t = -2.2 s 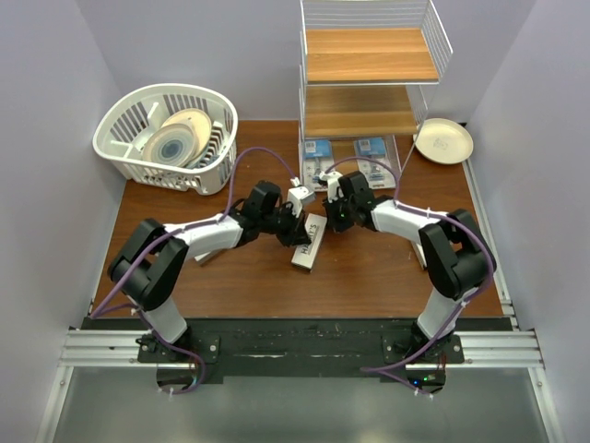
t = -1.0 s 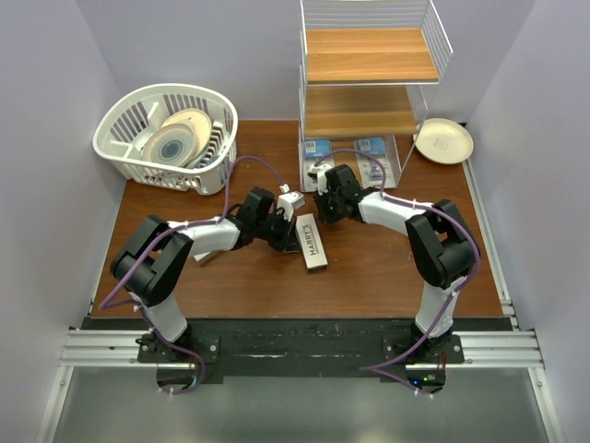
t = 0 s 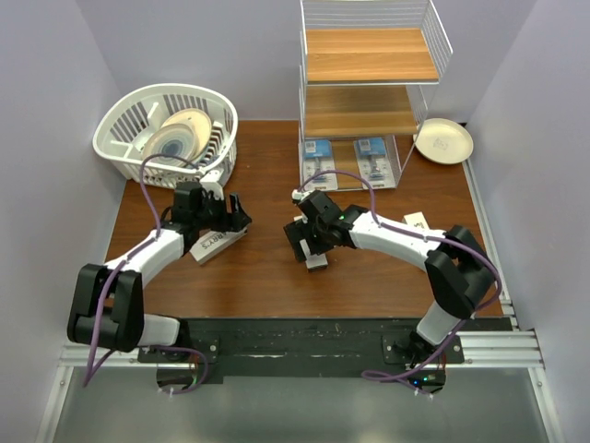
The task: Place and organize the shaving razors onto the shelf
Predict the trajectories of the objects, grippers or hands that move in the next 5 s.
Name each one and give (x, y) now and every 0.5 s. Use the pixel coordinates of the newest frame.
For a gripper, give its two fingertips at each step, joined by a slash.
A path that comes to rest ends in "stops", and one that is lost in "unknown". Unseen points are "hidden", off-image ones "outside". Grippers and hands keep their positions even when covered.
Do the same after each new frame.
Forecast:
white Harry's razor box: (311, 243) (311, 243) (321, 228) (361, 156) (382, 125) (389, 112) stops
robot's left gripper: (232, 217)/(250, 219) (229, 217)/(247, 218) (231, 217)/(248, 218) (235, 212)/(251, 213) (244, 209)/(259, 210) (243, 210)/(259, 212) (243, 212)/(258, 215) (242, 215)/(258, 217) stops
robot's right gripper: (298, 256)/(325, 244) (302, 262)/(327, 253) (313, 256)/(328, 248) (360, 180)/(378, 174) (376, 147)/(395, 143) (383, 130)/(405, 127) (381, 123)/(416, 119) (386, 129)/(422, 127) (383, 137)/(416, 136) (393, 135)/(418, 135) (401, 136)/(416, 137)

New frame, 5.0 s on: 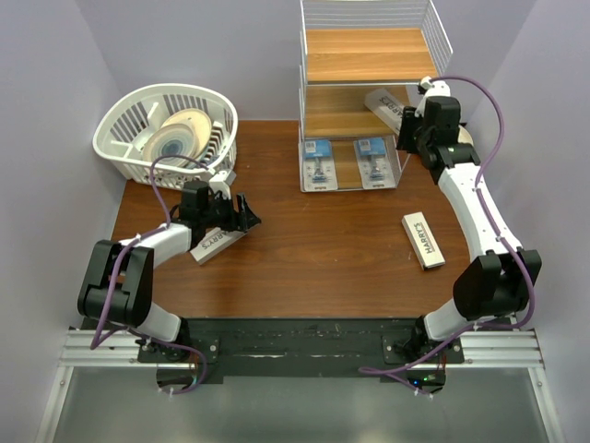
robot's right gripper: (401, 137)/(416, 137) (395, 134)/(424, 133) (390, 130)/(419, 128) (374, 131)/(400, 132) (383, 127)/(415, 126) (379, 129)/(410, 126) (386, 126)/(406, 124) (396, 125)/(415, 125) (399, 126)/(427, 127) (412, 122)/(445, 123) (400, 129)/(401, 129)

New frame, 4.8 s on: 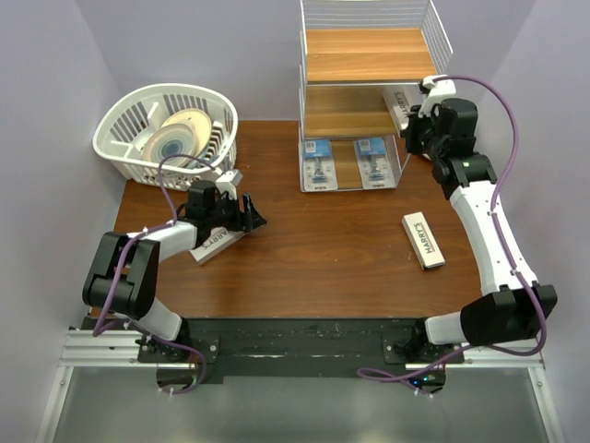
white Harry's razor box: (423, 241) (423, 241) (423, 241) (423, 241) (423, 241) (419, 239) (398, 228) (368, 231) (360, 232) stops
robot's left gripper: (250, 219)/(265, 221) (250, 217)/(265, 220) (249, 218)/(265, 220) (249, 218)/(265, 220) (248, 220)/(264, 223) (247, 220)/(264, 223) (247, 220)/(264, 223) (291, 199)/(296, 203) (339, 170)/(339, 170) (322, 191)/(322, 191) (321, 192)/(321, 192)
robot's right gripper: (406, 131)/(410, 131) (392, 130)/(392, 130) (391, 126)/(392, 126) (391, 204)/(424, 192) (407, 247)/(437, 234) (407, 259)/(431, 249) (390, 233)/(408, 226) (363, 228)/(390, 218) (376, 175)/(377, 175) (373, 137)/(373, 137) (375, 131)/(375, 131)

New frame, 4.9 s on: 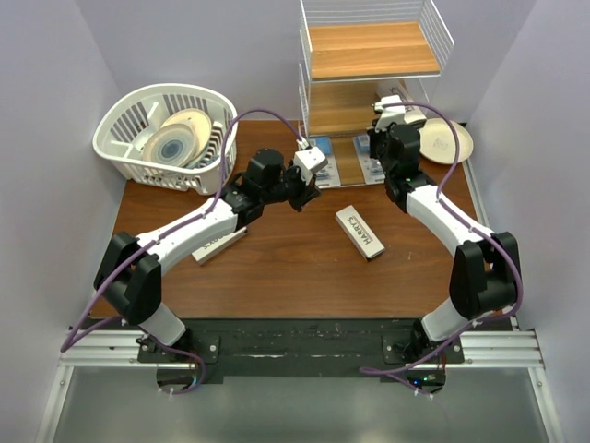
robot's left gripper: (321, 192)/(321, 192) (317, 198)/(317, 198) (312, 197)/(312, 197) (313, 199)/(313, 199) (314, 201)/(314, 201) (314, 201)/(314, 201) (310, 198)/(310, 198) (299, 202)/(299, 202) (289, 203)/(289, 203) (279, 199)/(279, 199) (272, 197)/(285, 210)
robot's right gripper: (375, 131)/(375, 131) (369, 121)/(370, 121) (367, 117)/(367, 117) (377, 113)/(377, 113) (390, 103)/(390, 103) (393, 102)/(393, 102) (381, 105)/(390, 104) (400, 142)/(401, 142) (413, 128)/(413, 128) (408, 121)/(408, 121) (376, 157)/(407, 151)

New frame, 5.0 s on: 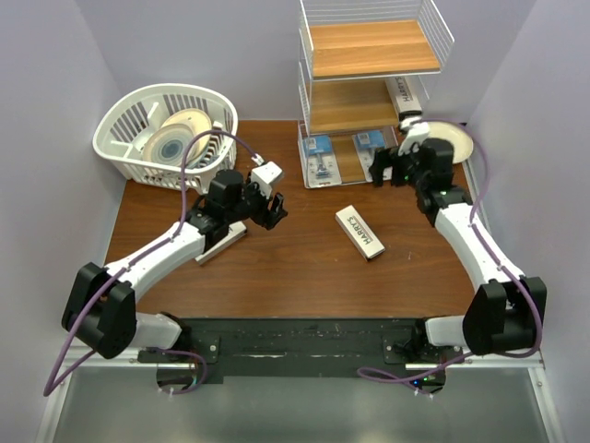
white Harry's razor box: (360, 232) (360, 232) (360, 232) (358, 232) (356, 202) (354, 161) (370, 124) (374, 115) (371, 110) (369, 104) (369, 103)
robot's left gripper: (272, 198)/(286, 212) (267, 204)/(282, 217) (254, 202)/(269, 214) (246, 202)/(261, 212) (249, 202)/(264, 211) (253, 191)/(268, 200) (254, 189)/(269, 198) (254, 189)/(269, 198) (254, 192)/(269, 201) (253, 192)/(268, 201) (253, 197)/(268, 206)
robot's right gripper: (368, 170)/(398, 163) (359, 237)/(386, 230) (355, 252)/(382, 243) (359, 252)/(374, 243) (358, 216)/(373, 207) (357, 168)/(373, 161) (373, 135)/(392, 130) (373, 122)/(391, 120) (367, 123)/(384, 123) (365, 116)/(384, 117) (367, 111)/(402, 112)

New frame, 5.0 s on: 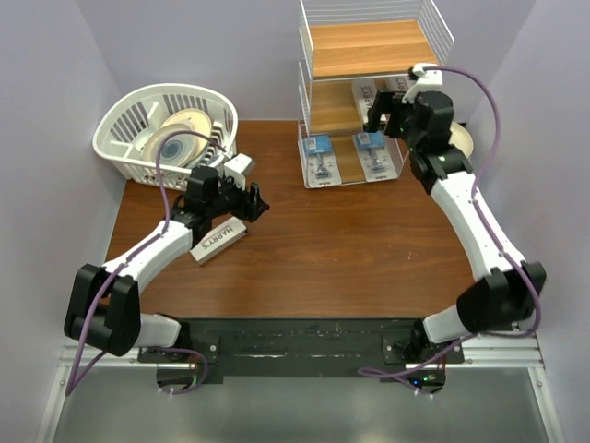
white Harry's razor box: (218, 241) (218, 241) (218, 241) (218, 241) (218, 241) (218, 241) (218, 241) (275, 243) (298, 249) stops
robot's left gripper: (253, 197)/(268, 206) (253, 198)/(268, 207) (252, 203)/(267, 212) (252, 203)/(267, 212) (250, 204)/(267, 214) (220, 213)/(241, 233) (224, 229)/(237, 244) (291, 238)/(286, 256) (313, 233)/(299, 261) (233, 196)/(253, 218) (204, 202)/(230, 216)
robot's right gripper: (369, 111)/(404, 112) (392, 135)/(392, 135) (380, 135)/(380, 135) (374, 126)/(374, 126) (370, 126)/(375, 125) (356, 182)/(385, 175) (357, 186)/(386, 176) (373, 195)/(404, 186) (371, 213)/(400, 202) (320, 261)/(337, 238) (311, 271)/(327, 248)

